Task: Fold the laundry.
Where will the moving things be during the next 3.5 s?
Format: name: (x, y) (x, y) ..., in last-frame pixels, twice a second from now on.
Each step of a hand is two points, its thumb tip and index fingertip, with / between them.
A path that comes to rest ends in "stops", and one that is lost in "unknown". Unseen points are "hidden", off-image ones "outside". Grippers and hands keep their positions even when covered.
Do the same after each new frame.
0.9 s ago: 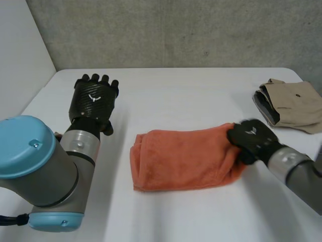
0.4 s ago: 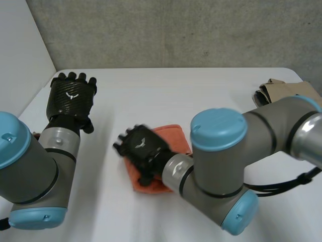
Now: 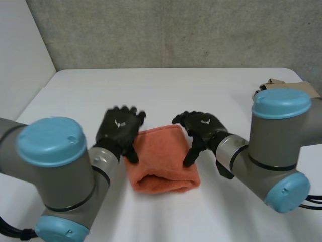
orange towel: (160, 160) (160, 165) (156, 163) (155, 155) (153, 148) (175, 129) (232, 95) (278, 84)
left robot hand: (135, 161)/(143, 114) (133, 171)/(144, 125) (136, 131)/(158, 80) (137, 133)/(158, 82) (138, 134)/(159, 84) (138, 135)/(159, 85) (138, 135)/(158, 85) (139, 140)/(159, 90)
right robot hand: (186, 165)/(173, 122) (183, 186)/(169, 145) (185, 200)/(166, 151) (178, 185)/(161, 146) (171, 170)/(157, 140) (190, 141)/(177, 119) (247, 94)/(233, 74) (298, 85)/(288, 65)

